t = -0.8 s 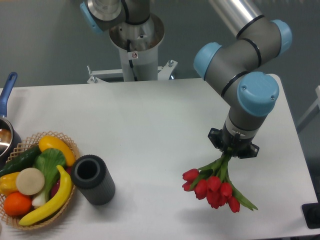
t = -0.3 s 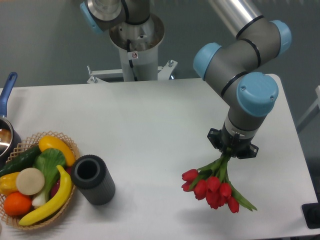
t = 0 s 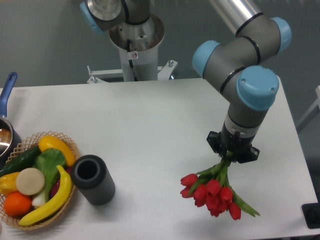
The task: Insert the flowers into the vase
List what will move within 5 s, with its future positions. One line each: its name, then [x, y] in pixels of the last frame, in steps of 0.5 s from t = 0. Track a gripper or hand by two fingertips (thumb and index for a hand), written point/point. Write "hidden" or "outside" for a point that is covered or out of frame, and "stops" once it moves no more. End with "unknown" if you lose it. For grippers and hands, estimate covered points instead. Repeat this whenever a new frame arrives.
red tulip bouquet: [215, 190] [189, 214] [148, 199] [121, 159] [100, 135] [76, 132] [63, 135] [57, 140] [59, 144] [65, 152] [73, 165]
gripper: [228, 161]/[228, 161] [204, 196]/[204, 196] [158, 197]/[158, 197] [125, 170]/[124, 168] [106, 154]/[105, 152] [82, 156]/[81, 155] [67, 156]/[65, 153] [66, 161]/[64, 158] [67, 163]/[65, 159] [72, 167]/[69, 161] [83, 179]/[78, 169]

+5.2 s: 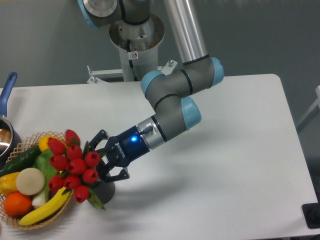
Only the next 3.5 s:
red tulip bouquet: [77, 169] [77, 172] [77, 172] [77, 172] [77, 172] [77, 172] [81, 155] [95, 123]
dark grey ribbed vase: [94, 180] [94, 180] [94, 180] [94, 180] [94, 180] [94, 180] [97, 166] [108, 138]
human hand: outside outside outside outside outside [85, 213]/[120, 193] [87, 188]/[118, 170] [97, 156]/[128, 145]
gripper: [86, 181]/[79, 166] [95, 183]/[81, 156] [105, 179]/[88, 150] [120, 175]/[101, 147] [146, 161]/[124, 136] [207, 154]/[178, 136] [233, 155]/[201, 144] [240, 144]/[210, 132]

